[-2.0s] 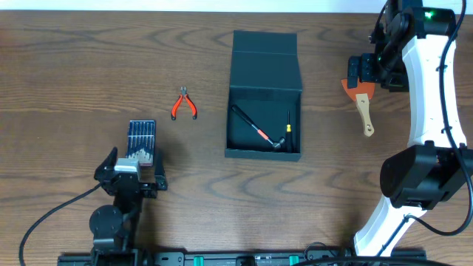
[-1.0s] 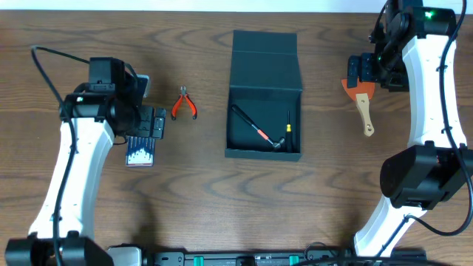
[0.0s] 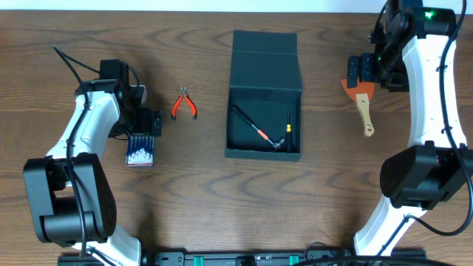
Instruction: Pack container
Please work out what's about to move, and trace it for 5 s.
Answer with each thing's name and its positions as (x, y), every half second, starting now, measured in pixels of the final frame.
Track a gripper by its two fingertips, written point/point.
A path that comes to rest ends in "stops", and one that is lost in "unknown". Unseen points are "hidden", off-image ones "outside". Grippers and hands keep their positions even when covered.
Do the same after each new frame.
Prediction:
blue precision screwdriver set case: (141, 143) (141, 143) (141, 143) (141, 143) (141, 143) (141, 143) (140, 142) (142, 135) (149, 122) (195, 111) (227, 95)
left gripper: (121, 126)/(158, 127) (122, 131)/(159, 132) (123, 133)/(160, 134) (123, 135)/(160, 136) (124, 135)/(159, 136) (125, 135)/(157, 136) (124, 134)/(155, 134) (126, 128)/(157, 129) (132, 117)/(164, 118) (179, 107)/(208, 116) (208, 97)/(237, 107)

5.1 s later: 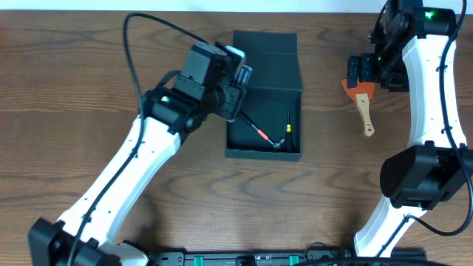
blue precision screwdriver set case: (233, 92) (253, 109) (257, 121) (258, 127) (259, 127) (259, 127) (262, 128) stops
left gripper: (214, 95)/(242, 105) (237, 106)/(264, 116) (243, 116)/(269, 125) (245, 121)/(270, 130) (245, 121)/(270, 131) (245, 121)/(271, 131) (244, 116)/(276, 128) (242, 97)/(275, 109) (198, 94)/(229, 100) (154, 92)/(184, 92) (160, 101)/(186, 103)

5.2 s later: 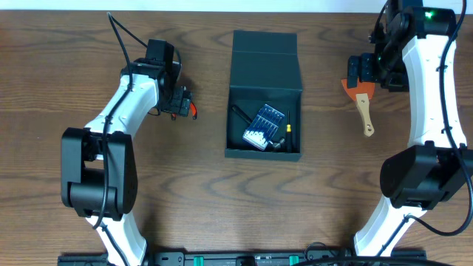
left gripper: (163, 104)/(187, 107) (166, 107)/(189, 111) (168, 109)/(191, 114) (169, 109)/(185, 113) (171, 110)/(183, 113) (171, 110)/(187, 115) (173, 111)/(183, 114) (174, 111)/(183, 114) (175, 111)/(182, 113) (175, 111)/(182, 113) (173, 105)/(180, 107)

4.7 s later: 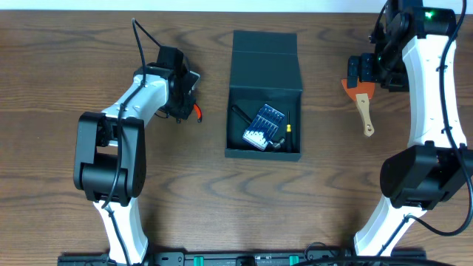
red-handled pliers: (188, 107) (186, 95) (186, 84) (236, 100) (269, 123) (270, 131) (269, 132) (269, 131) stops
left gripper: (174, 111)/(182, 113) (171, 100)/(180, 103) (171, 92)/(180, 95) (219, 109)/(228, 115) (251, 132)/(259, 137) (256, 137)/(263, 141) (256, 138)/(263, 142) (253, 137)/(265, 144) (243, 124)/(262, 135) (206, 96)/(234, 107) (111, 95)/(142, 91)

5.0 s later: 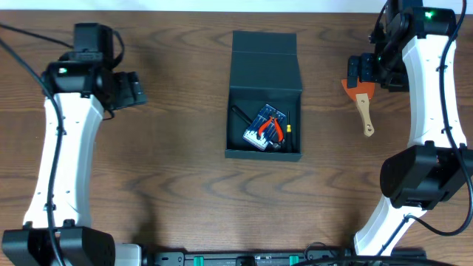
right gripper: (352, 83)/(393, 86) (356, 92)/(394, 91) (355, 108)/(391, 103) (348, 117)/(384, 112) (347, 117)/(382, 114) (355, 116)/(388, 117) (354, 116)/(388, 117) (354, 115)/(383, 115) (354, 113)/(377, 113) (357, 113)/(374, 112) (360, 113)/(370, 112)

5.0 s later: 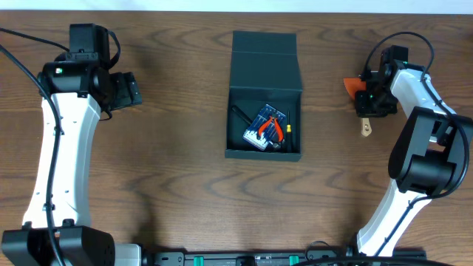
orange scraper with wooden handle: (362, 103) (357, 82) (352, 62) (323, 60) (290, 74) (277, 90) (268, 98) (260, 107) (261, 113) (263, 119) (265, 120)
right gripper: (360, 113)/(370, 112) (357, 93)/(367, 91) (353, 73)/(363, 70) (328, 71)/(337, 66) (298, 83)/(305, 78) (287, 96)/(293, 89) (278, 105)/(284, 97) (270, 113)/(276, 105) (270, 120)/(276, 112) (271, 127)/(277, 120) (271, 134)/(285, 123)

